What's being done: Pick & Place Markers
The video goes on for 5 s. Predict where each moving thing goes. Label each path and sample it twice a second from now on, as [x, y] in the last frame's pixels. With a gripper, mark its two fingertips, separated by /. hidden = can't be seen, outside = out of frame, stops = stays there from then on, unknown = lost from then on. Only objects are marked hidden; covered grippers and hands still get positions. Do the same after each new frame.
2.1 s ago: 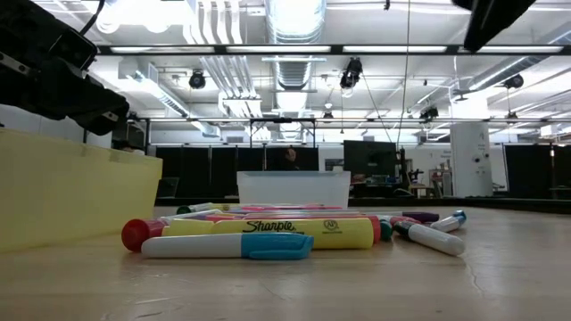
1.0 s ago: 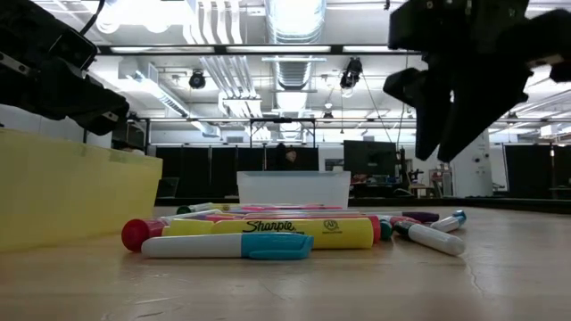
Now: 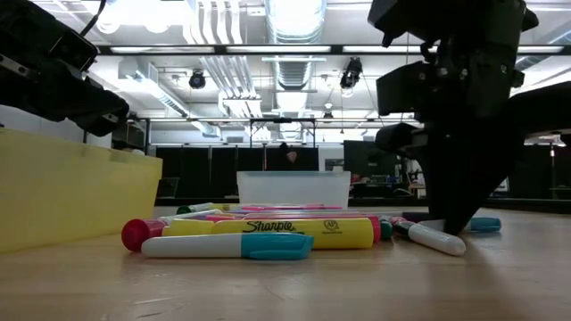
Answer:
blue-capped marker: [457, 226] [462, 163] [516, 36] [562, 11] hidden hidden hidden hidden hidden hidden hidden
robot's right gripper: [448, 235]/[442, 233] [445, 165]/[443, 165] [491, 35]/[489, 38] outside outside outside outside outside outside [527, 27]/[516, 45] [404, 65]/[407, 64]

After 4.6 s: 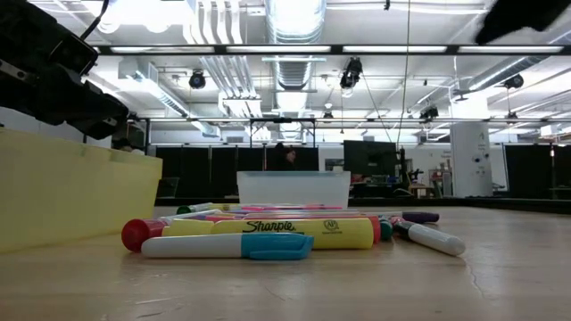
purple-capped marker: [401, 217] [401, 217] [401, 217] [401, 217] [401, 217] [410, 201] [431, 160] [452, 120] [465, 96] hidden hidden
robot's right gripper: [483, 29]/[476, 43] [399, 78]/[403, 77] [392, 145]/[394, 144] [384, 175]/[385, 175] [393, 198]/[394, 199] [396, 229]/[398, 227] [395, 206]/[395, 206] [400, 128]/[400, 129] [517, 77]/[516, 81] outside outside

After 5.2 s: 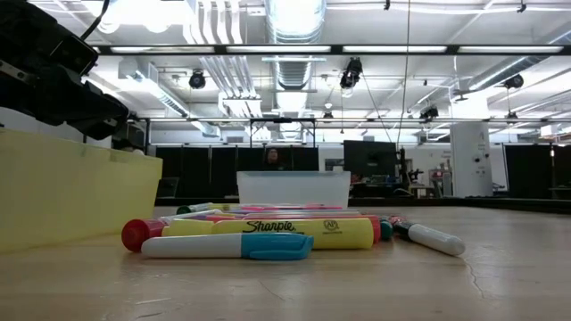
slim red-capped marker: [393, 222] [393, 222] [393, 222] [393, 222] [393, 222] [393, 222] [393, 222] [462, 226] [509, 229] [512, 229] [525, 226]
robot's right gripper: outside outside outside [415, 26]/[417, 45] [384, 90]/[394, 107] [388, 188]/[407, 194] [390, 212]/[407, 212] [388, 221]/[401, 222] [441, 198]/[449, 199] [481, 209]/[491, 210] [494, 237]/[504, 237]

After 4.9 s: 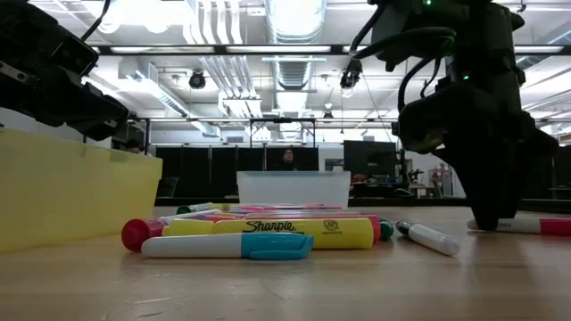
slim red-capped marker: [526, 226] [517, 223] [541, 123] hidden hidden hidden hidden hidden hidden hidden hidden
robot's right gripper: [492, 235]/[503, 235] [475, 222]/[476, 222] [481, 122]/[482, 122] outside outside outside outside outside [481, 36]/[482, 48] [407, 46]/[413, 60] [400, 120]/[414, 136]

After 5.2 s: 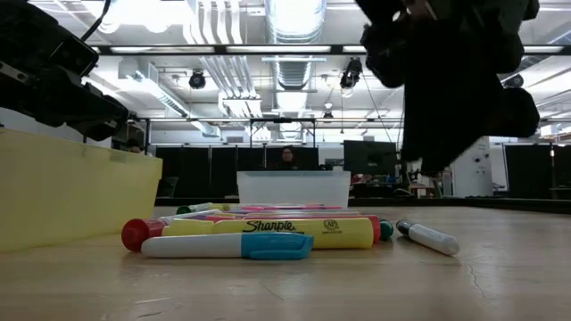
black-capped marker: [427, 237] [427, 237] [439, 235] [496, 207] [537, 132] hidden hidden hidden hidden hidden hidden
robot's right gripper: [407, 158]/[422, 171] [406, 216]/[423, 223] [437, 245]/[448, 247] [495, 209]/[496, 208] [566, 118]/[567, 118] outside outside outside outside outside outside

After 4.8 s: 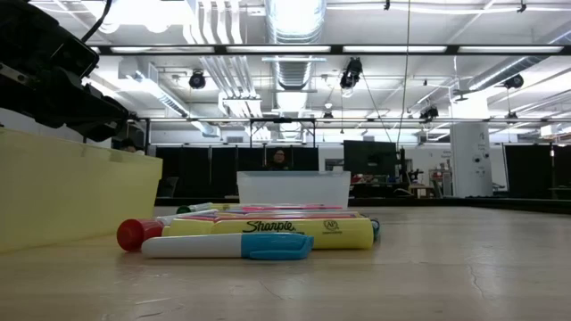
green-capped marker: [371, 226] [371, 226] [371, 226] [371, 226] [371, 226] [371, 226] [371, 226] [371, 226] [371, 226] [403, 229] [410, 230]
robot's right gripper: outside outside outside [510, 105]/[522, 112] [415, 115]/[397, 112] [367, 137]/[351, 132] [362, 165]/[345, 160] [367, 201]/[350, 193] [365, 206]/[351, 201] [368, 233]/[357, 229] [377, 184]/[371, 185]

